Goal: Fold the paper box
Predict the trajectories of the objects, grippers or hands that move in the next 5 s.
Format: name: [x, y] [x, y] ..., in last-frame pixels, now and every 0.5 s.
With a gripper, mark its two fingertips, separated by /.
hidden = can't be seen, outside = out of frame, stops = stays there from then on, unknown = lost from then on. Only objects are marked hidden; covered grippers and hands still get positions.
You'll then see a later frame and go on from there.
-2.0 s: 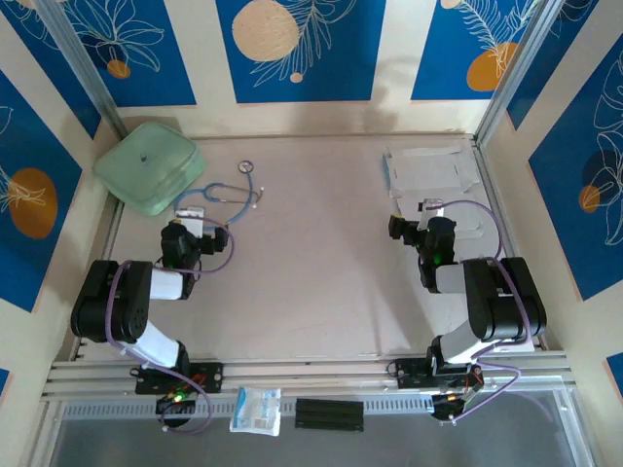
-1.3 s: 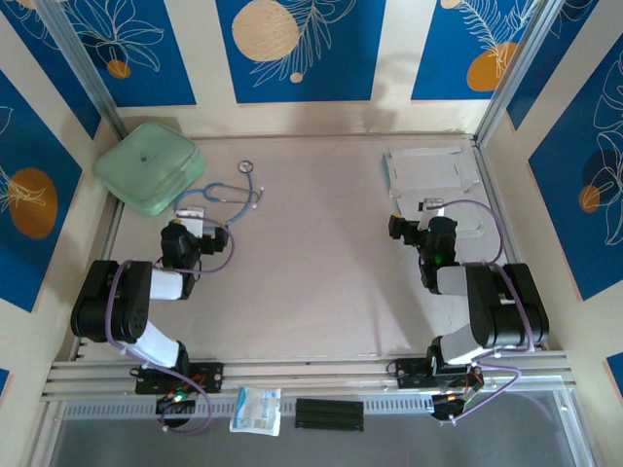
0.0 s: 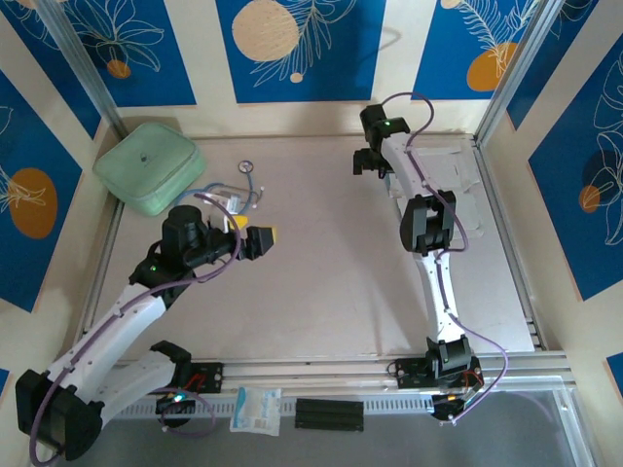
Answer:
white and blue paper box: [435, 192] [435, 192] [391, 222] [347, 252] [329, 263] [329, 259] [329, 256] [322, 270] stops
robot's left gripper: [248, 220]/[274, 229] [249, 226]/[274, 234] [240, 229]/[268, 231] [233, 240]/[262, 232] [245, 238]/[265, 229] [266, 253]/[278, 246] [279, 235]/[280, 235] [279, 233]/[279, 234] [280, 228]/[281, 228] stops
robot's right gripper: [366, 172]/[396, 171] [377, 181]/[389, 181] [375, 183]/[375, 183] [304, 229]/[308, 228] [303, 224]/[322, 220] [331, 230]/[355, 228] [333, 218]/[359, 204] [329, 228]/[336, 203] [335, 229]/[338, 218] [340, 229]/[340, 225] [340, 234]/[342, 230]

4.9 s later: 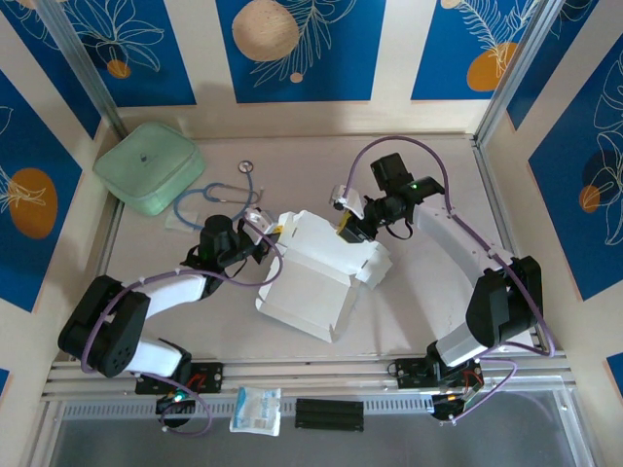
white and blue paper box: [319, 271] [320, 272] [322, 267] [323, 261] [325, 258] [326, 258] [327, 259] [328, 260] [327, 262] [329, 259] [331, 256]
robot's left gripper: [281, 227]/[282, 227] [280, 226]/[283, 229] [263, 208]/[274, 206] [282, 223]/[288, 216] [284, 220]/[293, 209] [279, 211]/[288, 201] [290, 211]/[296, 203] [291, 213]/[296, 208] [296, 213]/[296, 212] [277, 210]/[285, 208] [289, 251]/[296, 253]
robot's right gripper: [340, 235]/[342, 228] [342, 230]/[342, 230] [333, 220]/[333, 220] [327, 213]/[327, 213] [330, 213]/[330, 213] [332, 213]/[332, 213] [333, 215]/[333, 215] [332, 214]/[332, 214] [333, 216]/[333, 216] [333, 202]/[333, 201] [335, 204]/[335, 204]

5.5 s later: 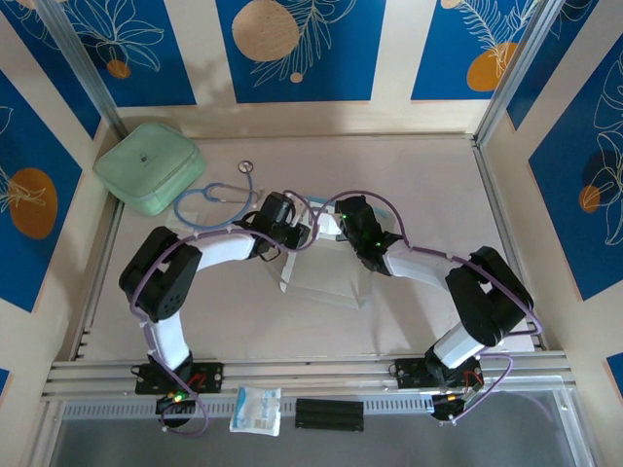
robot's left gripper: [295, 227]/[304, 231] [288, 230]/[300, 234] [295, 234]/[301, 236] [306, 234]/[312, 234] [307, 240]/[313, 240] [274, 200]/[284, 203] [279, 203]/[289, 207] [286, 208]/[287, 208] stops
robot's right gripper: [340, 205]/[340, 205] [342, 206]/[342, 206] [342, 206]/[342, 205] [343, 205]/[343, 205] [343, 205]/[343, 205] [344, 204]/[344, 204] [340, 204]/[340, 204] [339, 207]/[340, 206] [350, 224]/[355, 206] [346, 220]/[350, 201] [347, 205]/[351, 185]

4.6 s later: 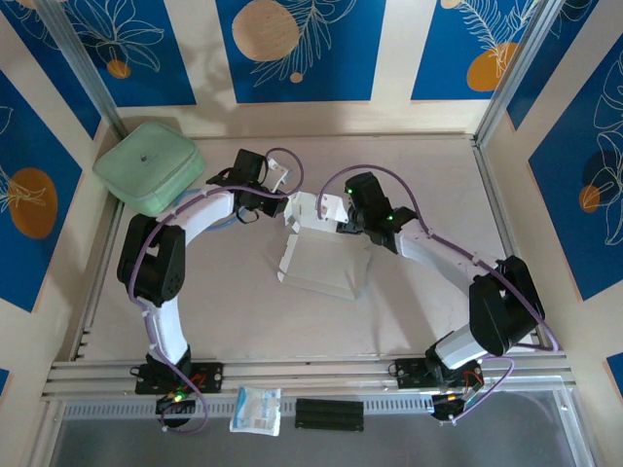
white and blue paper box: [329, 244] [329, 244] [329, 240] [326, 232] [326, 238] [325, 240] [323, 241] [323, 241] [323, 241] [320, 229] [320, 229]
robot's left gripper: [285, 203]/[285, 203] [285, 203]/[285, 203] [285, 202]/[285, 202] [287, 197]/[287, 197] [291, 211]/[292, 211] [288, 246]/[290, 245] [260, 180]/[270, 182] [267, 193]/[279, 196] [278, 202]/[282, 203] [277, 193]/[277, 193] [281, 199]/[281, 199]
robot's right gripper: [344, 218]/[349, 192] [347, 204]/[350, 188] [347, 194]/[347, 194] [340, 185]/[340, 185] [338, 192]/[338, 192] [338, 199]/[338, 199] [339, 199]/[339, 199] [340, 201]/[340, 201] [339, 200]/[339, 199] [331, 183]/[331, 183] [328, 185]/[328, 185]

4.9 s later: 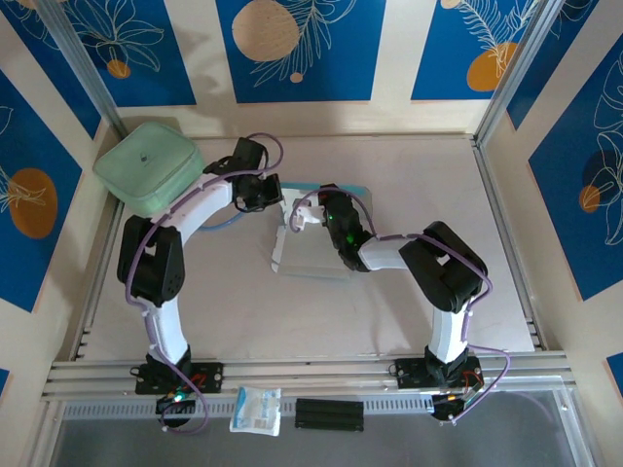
robot's left gripper: [279, 200]/[280, 200] [283, 205]/[284, 205] [285, 225]/[288, 223] [274, 209]/[287, 207] [266, 202]/[275, 210] [280, 208]/[285, 213] [286, 210]/[291, 214] [291, 207]/[292, 208] [292, 213]/[293, 214] [293, 211]/[299, 213] [291, 210]/[300, 214]
robot's right gripper: [328, 185]/[328, 185] [328, 189]/[328, 189] [329, 201]/[329, 201] [330, 203]/[330, 203] [329, 204]/[329, 203] [330, 204]/[330, 203] [333, 202]/[333, 202] stops

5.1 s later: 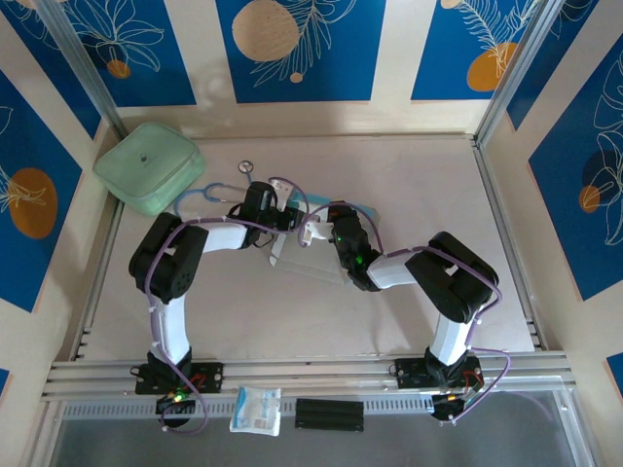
robot's left gripper: [290, 210]/[302, 215] [287, 207]/[302, 214] [279, 214]/[297, 226] [280, 214]/[292, 221] [284, 210]/[292, 214] [287, 207]/[292, 209] [294, 202]/[295, 203] [296, 203]/[297, 203] [292, 204]/[296, 205] [290, 204]/[294, 206] [286, 206]/[292, 207]

